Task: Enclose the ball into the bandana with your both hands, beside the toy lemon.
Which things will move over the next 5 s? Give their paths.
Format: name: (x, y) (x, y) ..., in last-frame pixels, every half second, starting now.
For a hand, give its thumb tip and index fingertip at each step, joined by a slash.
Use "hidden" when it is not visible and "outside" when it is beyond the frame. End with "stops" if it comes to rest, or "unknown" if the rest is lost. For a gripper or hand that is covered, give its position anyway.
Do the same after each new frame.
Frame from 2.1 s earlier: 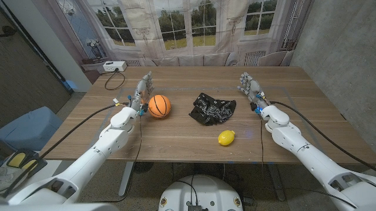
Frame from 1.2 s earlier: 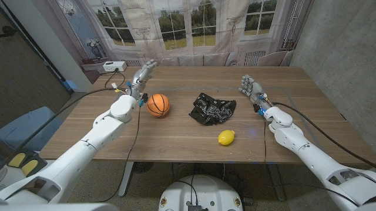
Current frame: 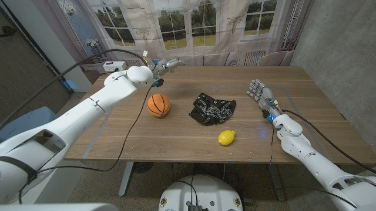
left hand: (178, 62)/(184, 63) (187, 65)/(194, 69) (192, 68)/(198, 74) (196, 72)/(202, 80) (199, 76)/(204, 86) (202, 81)/(206, 90) (204, 84)/(205, 93) (205, 88)/(204, 97) (206, 94)/(203, 99) (206, 97)/(203, 98) (206, 89)/(204, 91)
right hand: (261, 86)/(257, 80) (265, 88)/(260, 82) (266, 88)/(262, 82) (267, 89)/(262, 83) (269, 90)/(265, 84) (270, 90)/(266, 84) (271, 90)/(267, 84) stops

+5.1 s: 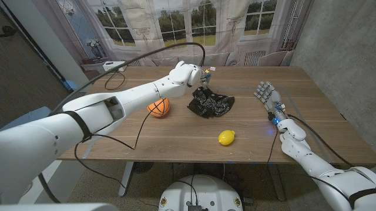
black paisley bandana: (210, 103) (207, 87) (207, 72) (207, 60) (210, 53) (216, 49) (220, 46) (224, 45) (226, 46) (229, 47) (229, 49)
left hand: (206, 88)/(204, 90) (206, 69)/(206, 67) (206, 48)/(209, 44) (208, 30)/(210, 26) (212, 19)/(215, 16) (219, 12)/(222, 8) (226, 7)/(228, 4) (232, 4)/(234, 2) (236, 6)/(239, 3) (240, 6)/(243, 4) (241, 7)/(246, 4)
right hand: (273, 88)/(268, 81) (273, 89)/(268, 82) (272, 90)/(267, 83) (268, 89)/(261, 86) (258, 86)/(252, 87) (252, 85)/(248, 84) (246, 85)/(247, 80) (242, 83)/(248, 76) (238, 81)/(247, 71) (230, 83)/(241, 72) (230, 81)/(245, 70)

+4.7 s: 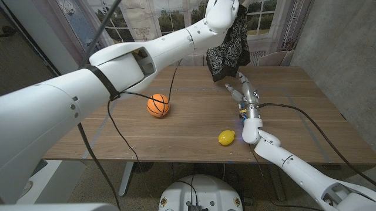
black paisley bandana: (230, 47) (229, 50) (229, 48) (238, 40) (238, 41) (235, 45) (234, 51) (234, 66) (235, 86) (233, 82) (233, 76)
left hand: (241, 6)/(245, 4) (241, 7)/(246, 5) (242, 3)/(247, 1) outside outside outside (239, 2)/(246, 1) (225, 6)/(227, 2) (216, 7)/(211, 1) (204, 25)/(198, 14) (197, 34)/(189, 23)
right hand: (226, 84)/(239, 73) (232, 80)/(249, 68) (234, 76)/(251, 65) (234, 74)/(252, 59) (241, 73)/(256, 60) (248, 73)/(254, 62) (256, 75)/(257, 64) (264, 75)/(264, 63) (270, 73)/(270, 60) (261, 59)/(259, 44) (257, 47)/(251, 33)

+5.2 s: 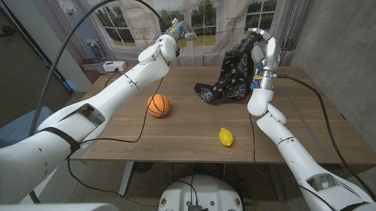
black paisley bandana: (233, 74) (233, 68) (234, 60) (233, 59) (229, 58) (234, 53) (241, 48) (244, 47) (238, 50) (231, 53) (231, 50)
left hand: (196, 36)/(187, 25) (194, 38)/(186, 29) (195, 41)/(191, 35) (196, 45)/(200, 47) (196, 49)/(204, 52) (194, 52)/(202, 55) (193, 59)/(202, 60) (197, 64)/(207, 66) (199, 69)/(208, 72) (204, 64)/(212, 67) (210, 60)/(218, 64)
right hand: (256, 43)/(249, 29) (258, 27)/(247, 18) (259, 10)/(246, 4) (260, 1)/(250, 0) outside outside outside outside outside outside outside

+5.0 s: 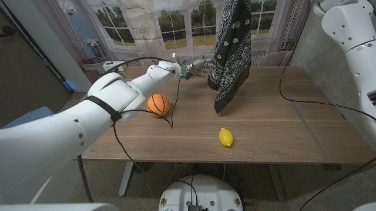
black paisley bandana: (231, 50) (231, 49) (230, 49) (234, 48) (236, 48) (239, 51) (246, 55) (252, 57) (241, 57) (240, 55) (230, 64)
left hand: (211, 60)/(218, 64) (217, 59)/(223, 62) (221, 60)/(225, 62) (223, 62)/(225, 62) (217, 59)/(220, 59) (206, 65)/(209, 64) (197, 69)/(200, 67) (199, 45)/(202, 41) (210, 18)/(213, 12) outside outside

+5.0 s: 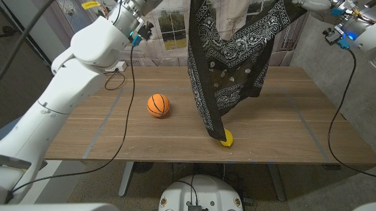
black paisley bandana: (232, 64) (208, 72) (192, 74) (176, 76) (166, 81) (162, 89) (161, 94) (164, 104) (166, 112) stops
left hand: outside outside outside outside (127, 8)/(124, 4) (125, 22)/(120, 17) (120, 32)/(114, 24) (129, 54)/(112, 32) (144, 45)/(120, 21) (149, 42)/(126, 22) (155, 53)/(133, 32)
right hand: (293, 2)/(282, 0) (263, 13)/(246, 12) (241, 21)/(225, 21) (220, 29)/(206, 30) (205, 40)/(192, 41) (196, 50)/(184, 52) (193, 51)/(182, 54) (187, 38)/(181, 47) (195, 26)/(187, 36) (214, 15)/(203, 27) (231, 6)/(217, 20)

